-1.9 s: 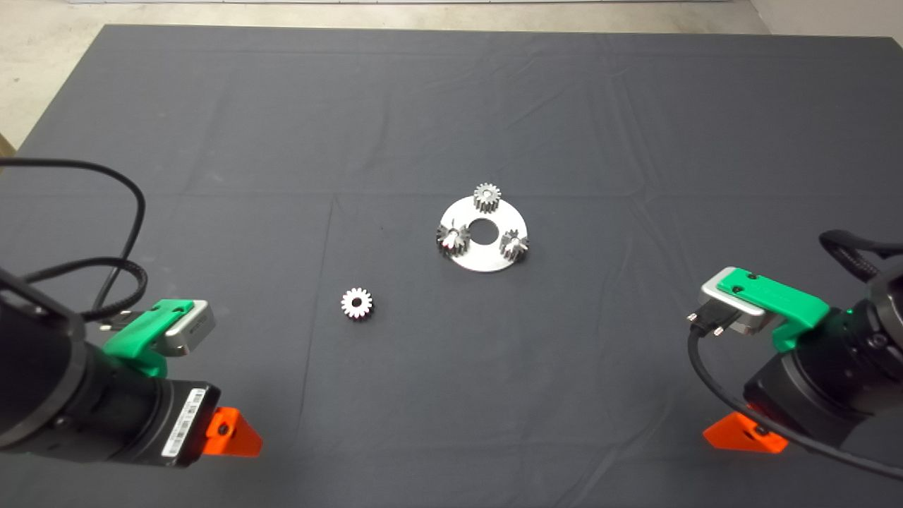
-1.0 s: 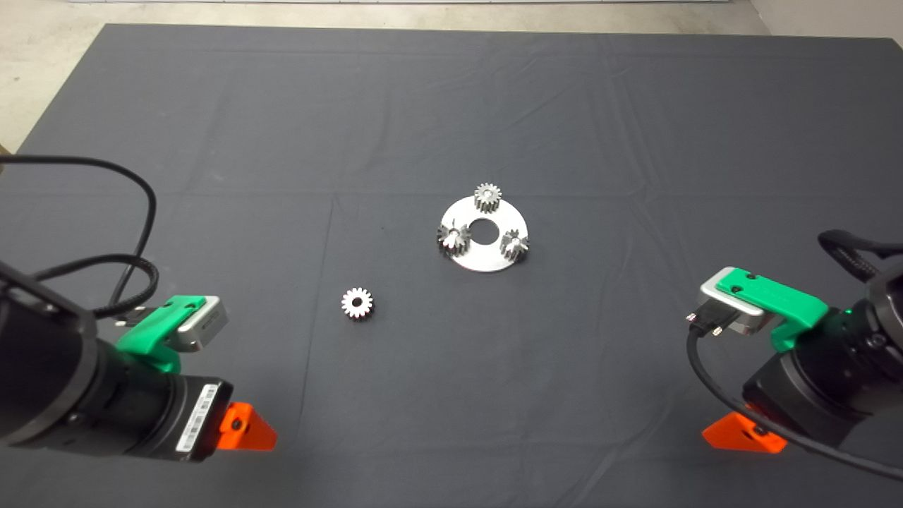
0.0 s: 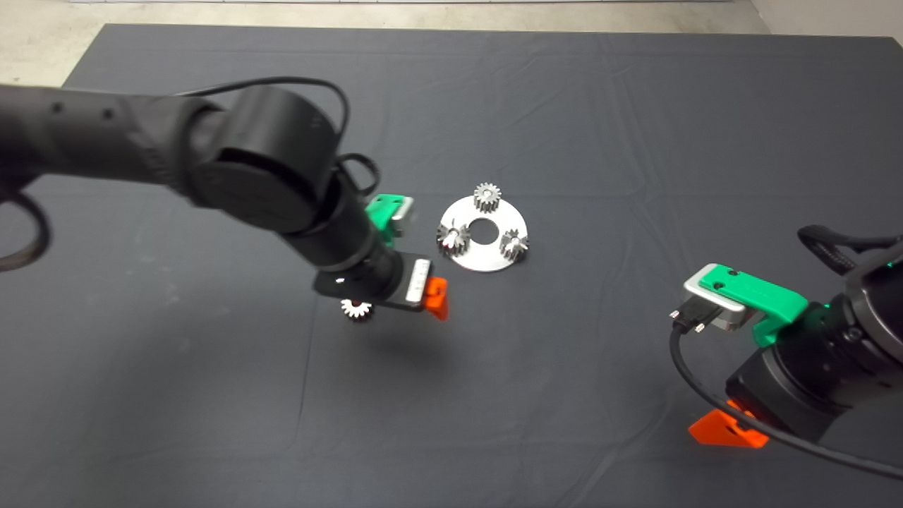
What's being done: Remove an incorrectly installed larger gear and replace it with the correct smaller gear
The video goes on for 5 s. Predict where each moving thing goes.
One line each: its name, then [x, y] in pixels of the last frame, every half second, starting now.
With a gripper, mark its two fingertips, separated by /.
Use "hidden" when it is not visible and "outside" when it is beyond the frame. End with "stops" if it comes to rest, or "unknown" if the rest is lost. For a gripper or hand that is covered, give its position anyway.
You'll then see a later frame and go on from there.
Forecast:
robot's left gripper: [350, 308]/[423, 314] [395, 276]/[464, 283] [432, 252]/[500, 262] [425, 243]/[488, 252] [424, 253]/[485, 262] [426, 253]/[486, 262] [429, 249]/[487, 256] [422, 237]/[480, 243] [426, 232]/[483, 238] stops

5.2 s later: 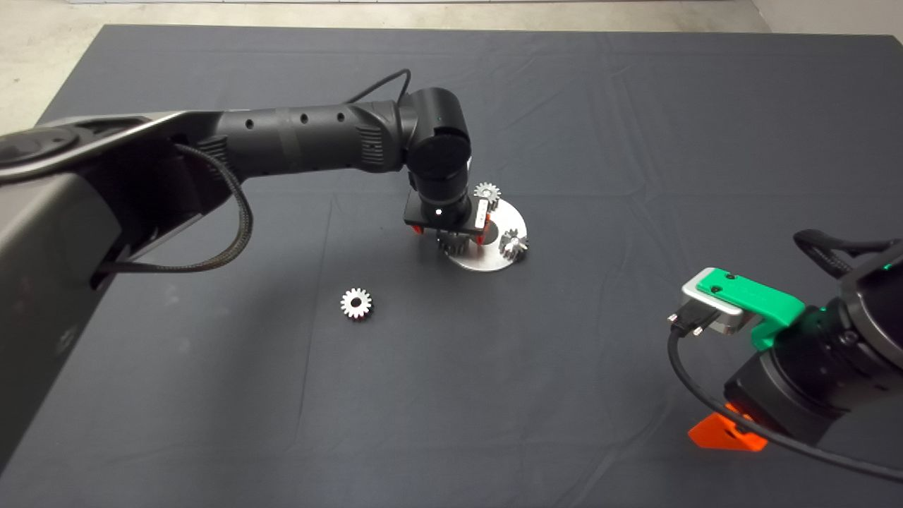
large silver gear: [453, 238] [453, 238] [453, 238] [453, 238] [453, 238] [452, 238] [451, 238] [449, 236] [447, 230] [444, 224] [426, 220]
robot's left gripper: [430, 234]/[478, 239] [434, 238]/[476, 243] [437, 238]/[474, 242] [440, 237]/[471, 241] [443, 236]/[470, 240] [444, 236]/[470, 240] [444, 237]/[469, 241] [441, 238]/[466, 241] [438, 236]/[463, 239] [436, 229]/[461, 231] [431, 221]/[457, 224]

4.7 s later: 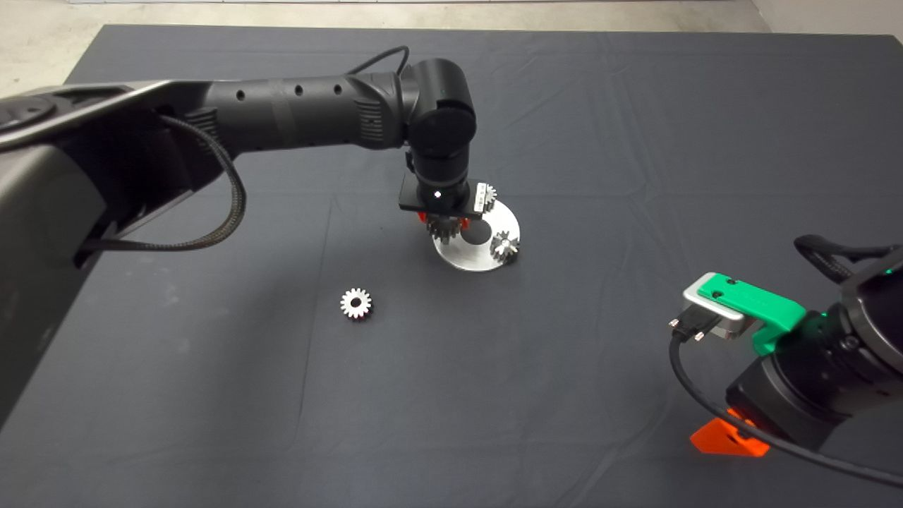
large silver gear: [443, 222] [418, 219] [393, 215] [369, 216] [356, 226] [357, 226] [359, 228] [361, 229] hidden [361, 230] [361, 230]
robot's left gripper: [436, 224]/[462, 227] [427, 218]/[454, 220] [390, 211]/[416, 212] [360, 215]/[386, 215] [351, 228]/[377, 227] [351, 228]/[377, 227] [350, 228]/[378, 227] [347, 224]/[378, 223] [333, 242]/[372, 243] [314, 281]/[370, 281] [316, 303]/[378, 301]

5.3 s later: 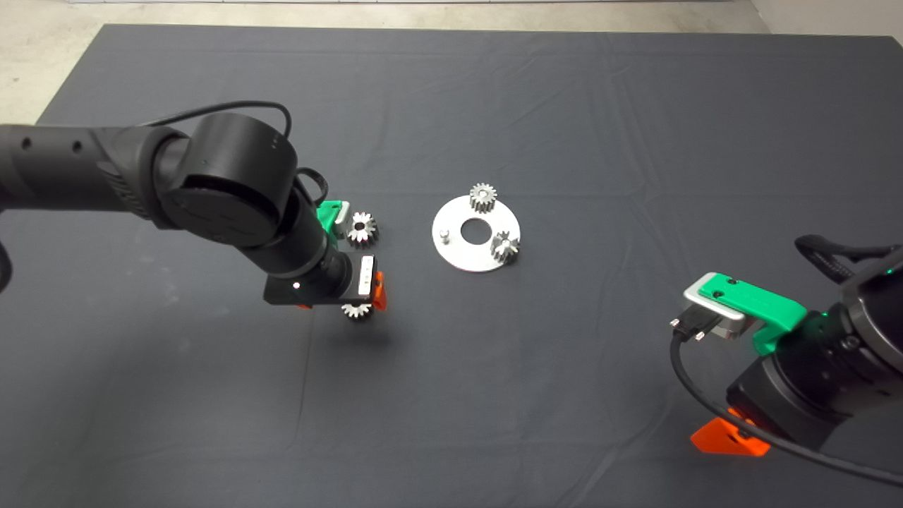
robot's left gripper: [319, 307]/[380, 304] [329, 319]/[386, 315] [335, 325]/[390, 319] [341, 313]/[394, 309] [338, 304]/[391, 300] [340, 304]/[390, 300] [344, 307]/[388, 304] [343, 302]/[383, 299] [347, 306]/[380, 303] stops

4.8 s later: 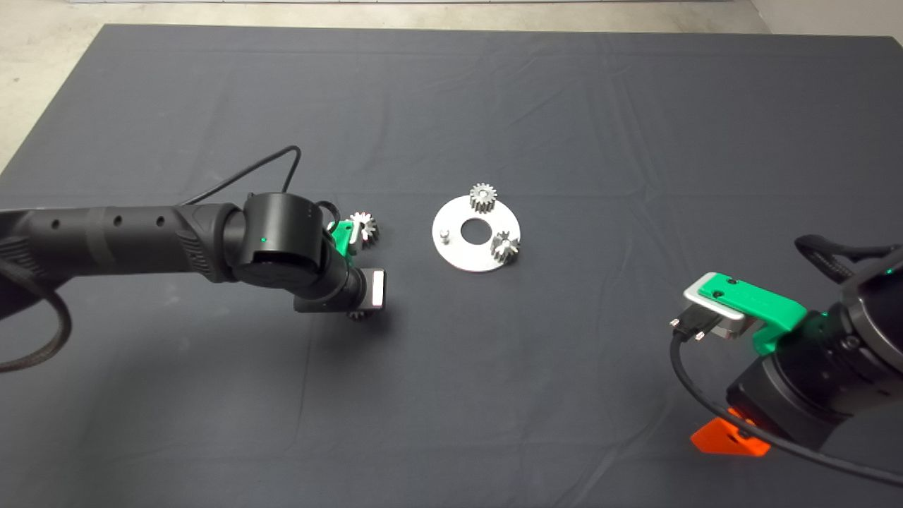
small silver gear: [357, 305] [357, 305] [357, 305] [394, 245] [456, 240] [446, 221] [444, 218] [444, 224] [422, 226] [431, 227] [438, 227]
robot's left gripper: [351, 305]/[375, 304] [352, 306]/[374, 304] [353, 307]/[374, 306] [395, 252]/[419, 252] [448, 239]/[471, 239] [439, 225]/[461, 226] [439, 219]/[460, 220] [439, 222]/[460, 223] [417, 229]/[438, 230] [426, 229]/[446, 229] [434, 228]/[455, 228]

